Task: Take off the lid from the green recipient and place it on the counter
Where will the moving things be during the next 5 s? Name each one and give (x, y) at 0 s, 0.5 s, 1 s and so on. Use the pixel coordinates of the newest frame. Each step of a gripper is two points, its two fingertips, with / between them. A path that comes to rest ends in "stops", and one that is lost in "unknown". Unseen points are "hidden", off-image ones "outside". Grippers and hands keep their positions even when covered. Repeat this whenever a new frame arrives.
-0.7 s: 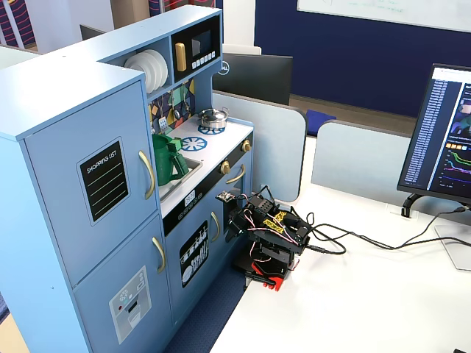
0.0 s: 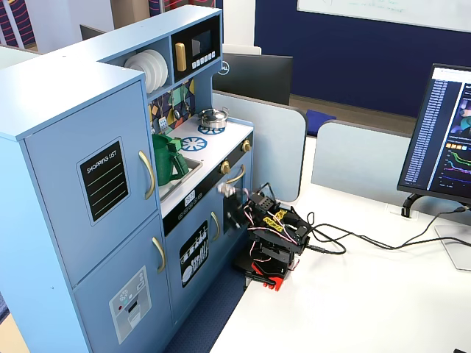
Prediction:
green lid: (160, 143) (160, 143) (160, 143) (160, 143) (160, 143) (159, 139) (162, 131) (184, 117) (197, 124) (202, 138) (205, 147)
black robot gripper: (224, 233)/(227, 231) (189, 169)/(201, 159) (175, 154)/(191, 141) (167, 153)/(182, 139) (163, 151)/(175, 141) (163, 146)/(172, 139) (169, 136)/(175, 133) (190, 123)/(196, 119) (202, 130)/(209, 127) (206, 142)/(213, 139) (208, 149)/(215, 146)

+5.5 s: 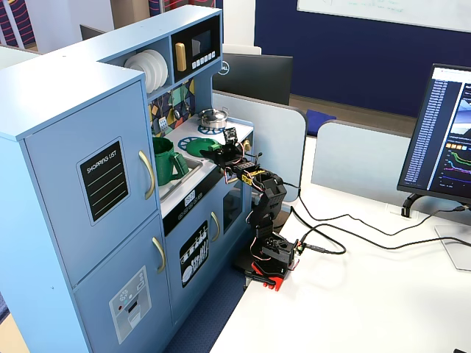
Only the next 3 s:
black robot gripper: (200, 152)/(216, 146) (208, 149)/(224, 144) (219, 192)/(228, 187) (218, 233)/(221, 231) (226, 243)/(228, 242) stops

